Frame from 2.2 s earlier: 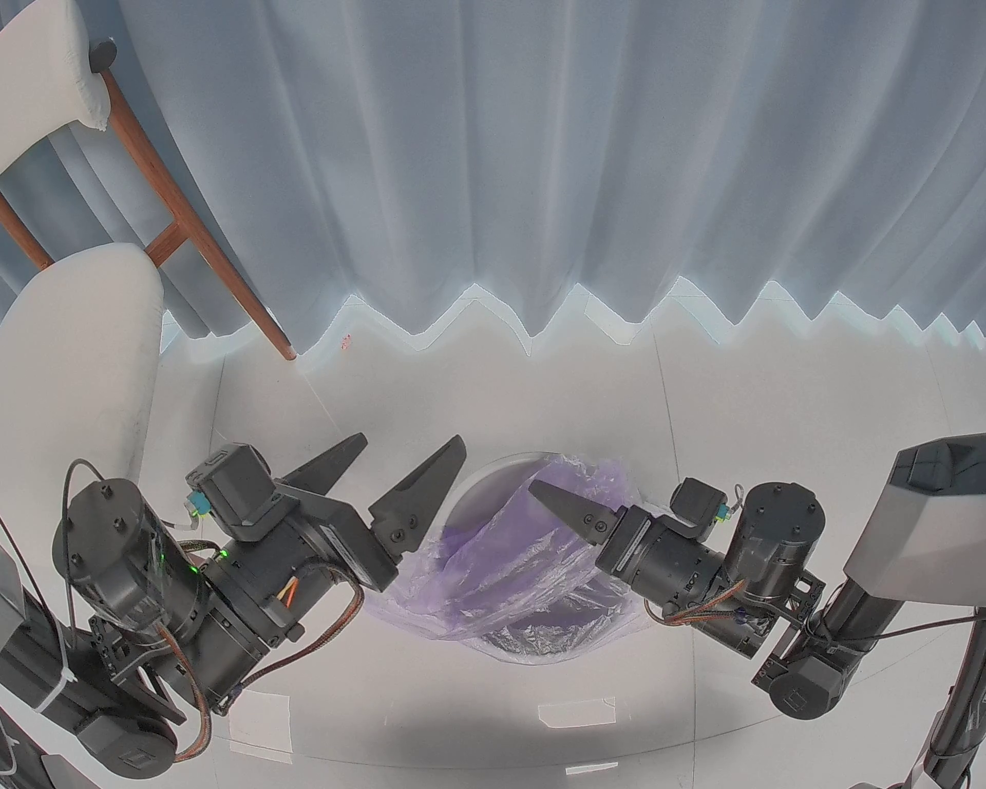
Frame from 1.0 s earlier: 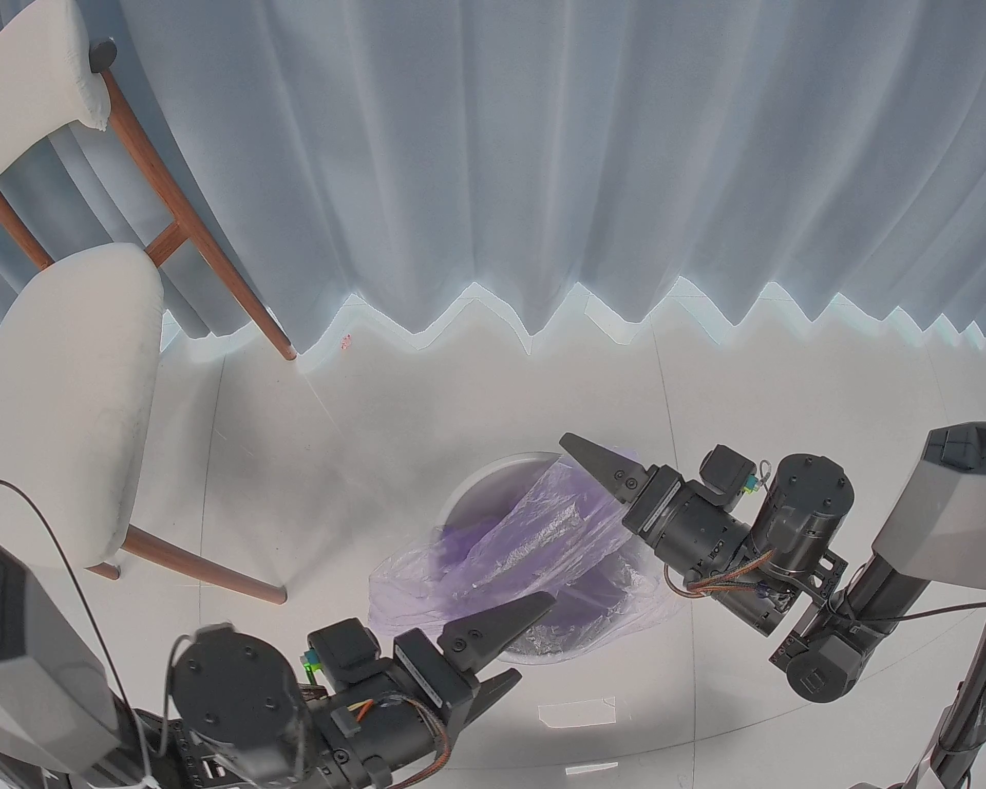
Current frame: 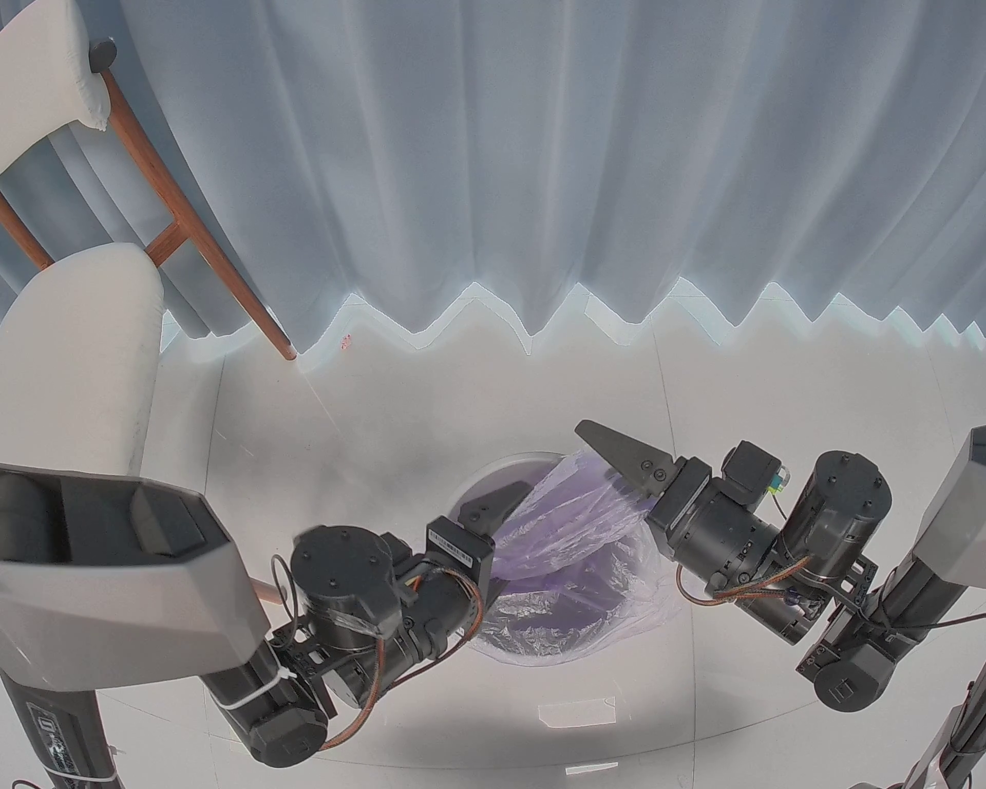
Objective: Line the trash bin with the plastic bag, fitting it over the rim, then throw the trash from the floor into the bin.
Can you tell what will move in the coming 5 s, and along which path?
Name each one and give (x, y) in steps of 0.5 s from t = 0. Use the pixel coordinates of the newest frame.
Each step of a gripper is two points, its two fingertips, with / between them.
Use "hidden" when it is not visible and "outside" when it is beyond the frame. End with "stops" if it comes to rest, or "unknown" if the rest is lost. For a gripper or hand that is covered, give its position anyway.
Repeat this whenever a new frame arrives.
purple plastic bag: (547, 559) (555, 555) (558, 560) (574, 570) (581, 583) (561, 587) (546, 593) (545, 593) (554, 591) (558, 596) (539, 625)
round grey trash bin: (533, 558) (533, 558) (543, 563) (583, 572) (587, 581) (540, 587) (525, 595) (525, 595) (525, 595) (524, 605) (521, 650)
robot's left gripper: (512, 563)/(526, 487) (475, 528)/(495, 455) (483, 540)/(516, 482) (474, 523)/(511, 468) (478, 506)/(512, 449) (449, 525)/(508, 491) (503, 663)/(550, 620) (522, 685)/(570, 636) (489, 625)/(525, 568) (482, 576)/(515, 518) (480, 552)/(514, 495)
robot's right gripper: (585, 433)/(612, 479) (609, 489)/(640, 530) (611, 503)/(644, 543) (649, 483)/(674, 524) (664, 484)/(687, 526) (660, 488)/(684, 529) (644, 497)/(672, 536) (640, 492)/(667, 532) (640, 482)/(666, 523) (641, 486)/(668, 527) (644, 490)/(671, 531)

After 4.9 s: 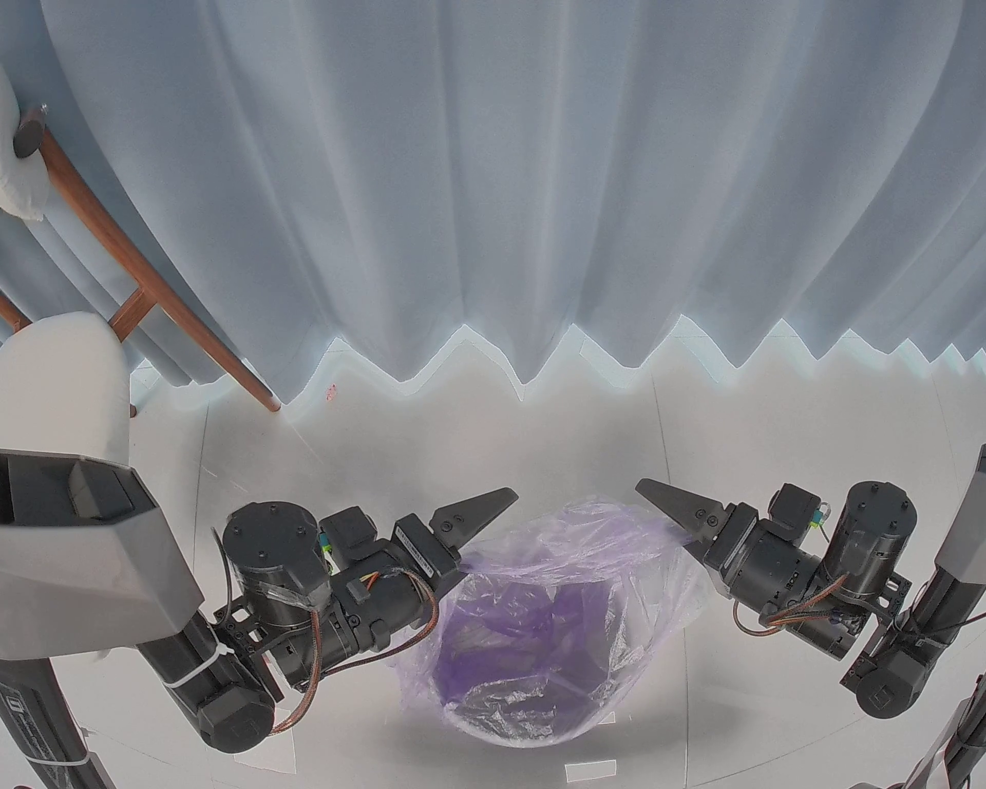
purple plastic bag: (542, 621) (527, 641) (521, 644) (518, 644) (517, 644) (517, 644) (517, 644) (515, 645) (513, 652) (512, 660) (511, 650)
round grey trash bin: (521, 644) (521, 673) stops
robot's left gripper: (478, 554)/(511, 496) (437, 547)/(467, 491) (423, 556)/(451, 502) (434, 571)/(465, 521) (429, 561)/(458, 507) (430, 557)/(460, 502) (431, 558)/(461, 504) (428, 575)/(459, 523) (420, 590)/(451, 540) (414, 549)/(442, 491) (377, 459)/(380, 385)
robot's right gripper: (644, 490)/(670, 530) (627, 504)/(658, 542) (605, 508)/(638, 545) (619, 504)/(651, 542) (646, 476)/(688, 489) (605, 600)/(650, 555) (618, 579)/(629, 571) (612, 568)/(614, 569) (605, 595)/(607, 595) (607, 598)/(609, 598) (604, 604)/(621, 605)

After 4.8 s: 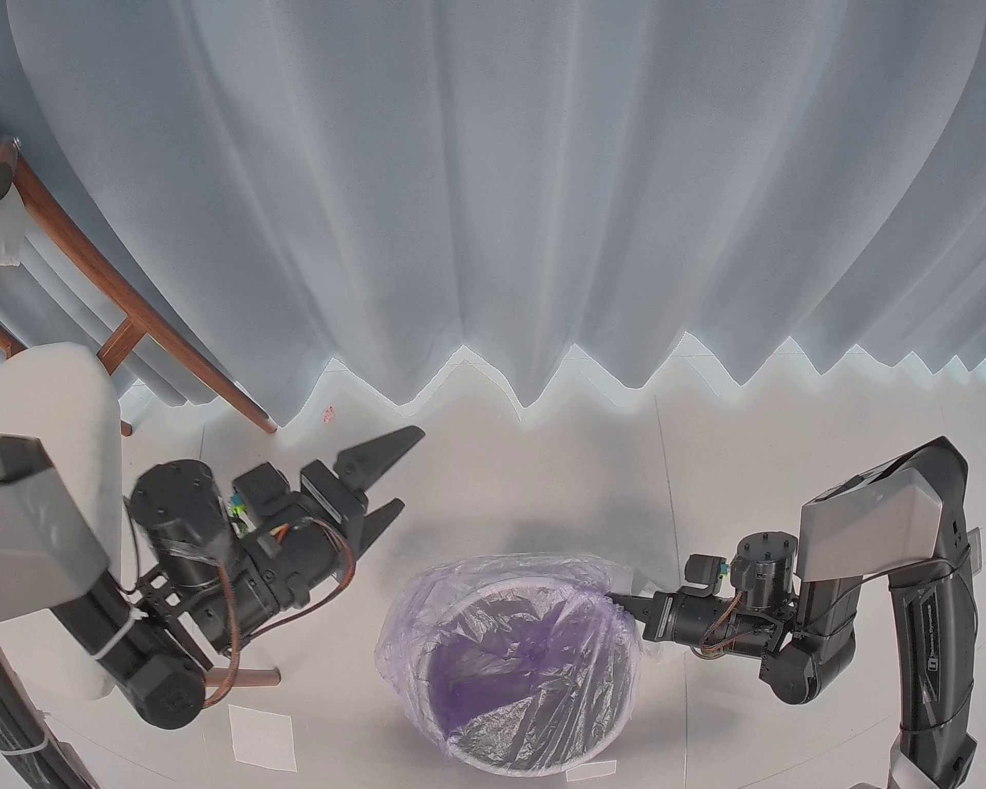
purple plastic bag: (512, 660) (510, 635) (509, 581) (510, 514) (510, 485) stops
round grey trash bin: (524, 673) (524, 657) (524, 603) (523, 533) (522, 503) stops
robot's left gripper: (399, 500)/(416, 432) (339, 414)/(325, 331) (362, 455)/(362, 382) (378, 513)/(404, 461) (345, 549)/(378, 507) (359, 540)/(390, 501) (383, 508)/(385, 505) (380, 515)/(382, 513) (366, 522)/(397, 484) (389, 473)/(397, 463) (391, 494)/(392, 493)
robot's right gripper: (608, 603)/(610, 603) (601, 593)/(644, 601) (625, 546)/(666, 556) (669, 487)/(696, 515) (669, 501)/(698, 527) (666, 502)/(695, 527) (664, 502)/(693, 526) (661, 506)/(689, 530) stops

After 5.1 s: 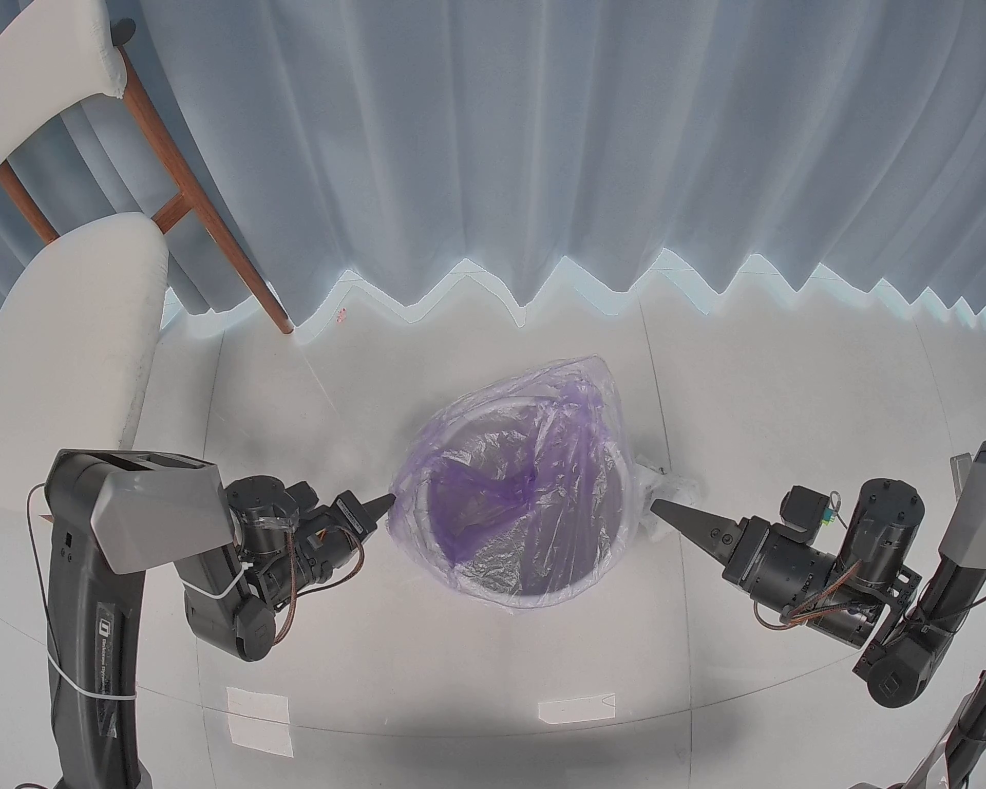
robot's left gripper: (391, 500)/(393, 498) (399, 528)/(400, 526) (400, 539)/(404, 536) (383, 541)/(401, 494) (368, 523)/(379, 470) (367, 520)/(377, 469) (367, 519)/(377, 467) (368, 520)/(379, 470) (368, 521)/(380, 471) stops
robot's right gripper: (658, 512)/(687, 535) (654, 518)/(685, 541) (651, 523)/(683, 545) (653, 520)/(684, 543) (659, 499)/(687, 534) (632, 477)/(667, 504) (628, 488)/(662, 513) (611, 508)/(634, 523) (619, 506)/(625, 509) (606, 518)/(628, 520) (604, 485)/(640, 507)

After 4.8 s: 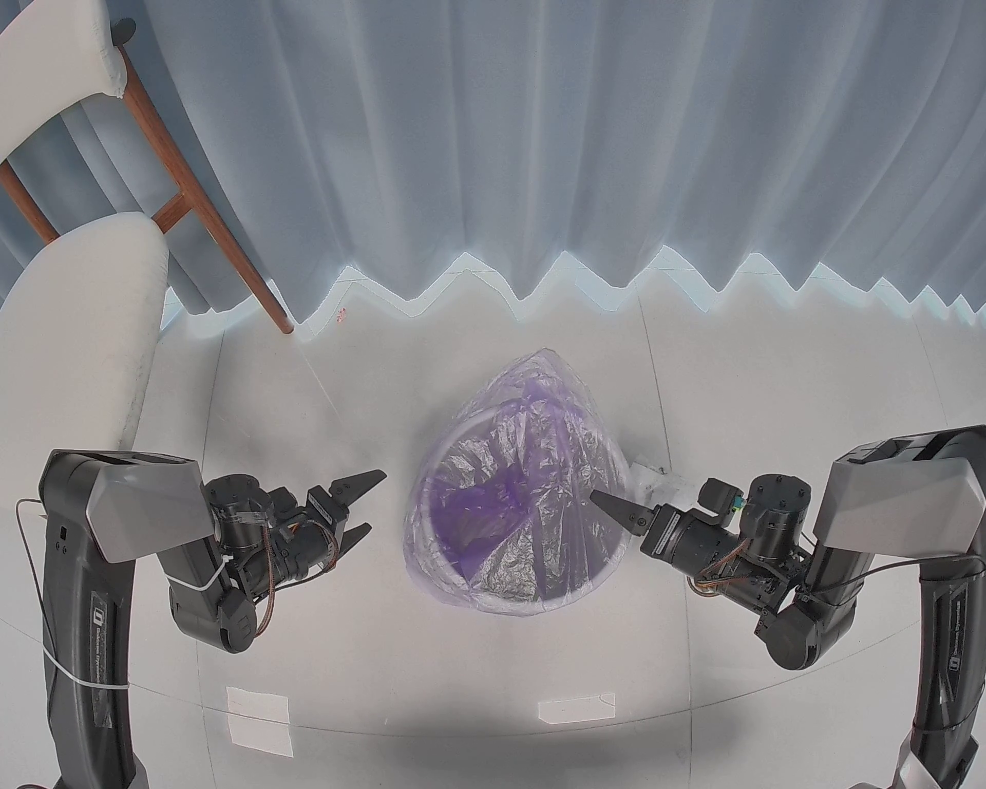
purple plastic bag: (518, 487) (516, 481) (514, 475) (512, 469) (512, 469) (513, 469) (515, 468) (520, 467) (531, 472) (538, 479) (533, 495)
round grey trash bin: (524, 505) (522, 500) (521, 494) stops
robot's right gripper: (596, 498)/(636, 514) (571, 487)/(619, 482) (535, 487)/(593, 466) (546, 452)/(607, 430) (511, 462)/(578, 435) (515, 462)/(584, 434) (531, 470)/(575, 450) (564, 426)/(568, 425) (622, 412)/(626, 411) (640, 446)/(643, 445) (621, 496)/(673, 508)

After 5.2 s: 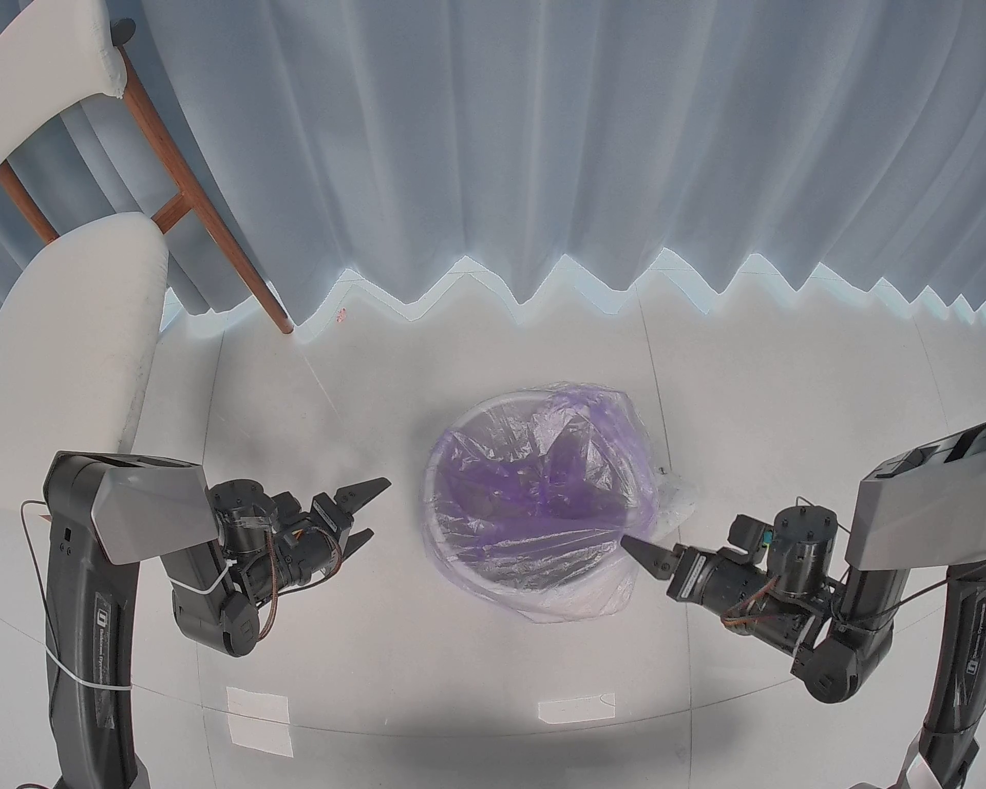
purple plastic bag: (544, 501) (542, 499) (541, 499) (538, 497) (538, 496) (538, 496) (538, 498) (502, 459) (454, 434) (469, 435) (480, 450)
round grey trash bin: (533, 498) (533, 498) (533, 498) (533, 496) (533, 496) (533, 496) (533, 496) (496, 456) (450, 423) (463, 424) (473, 439)
robot's left gripper: (370, 529)/(387, 484) (370, 531)/(388, 488) (371, 533)/(389, 489) (371, 533)/(389, 489) (370, 533)/(389, 489) (370, 532)/(389, 489) (365, 522)/(382, 479) (366, 525)/(384, 483) (365, 530)/(387, 490) (373, 521)/(393, 478) (361, 508)/(376, 461)
robot's right gripper: (627, 543)/(678, 552) (592, 611)/(647, 600) (554, 624)/(605, 601) (566, 601)/(569, 600) (566, 599)/(569, 598) (564, 597)/(579, 597) (605, 577)/(649, 581) (655, 470)/(703, 495) (630, 450)/(686, 455) (605, 484)/(661, 484) (591, 486)/(645, 490)

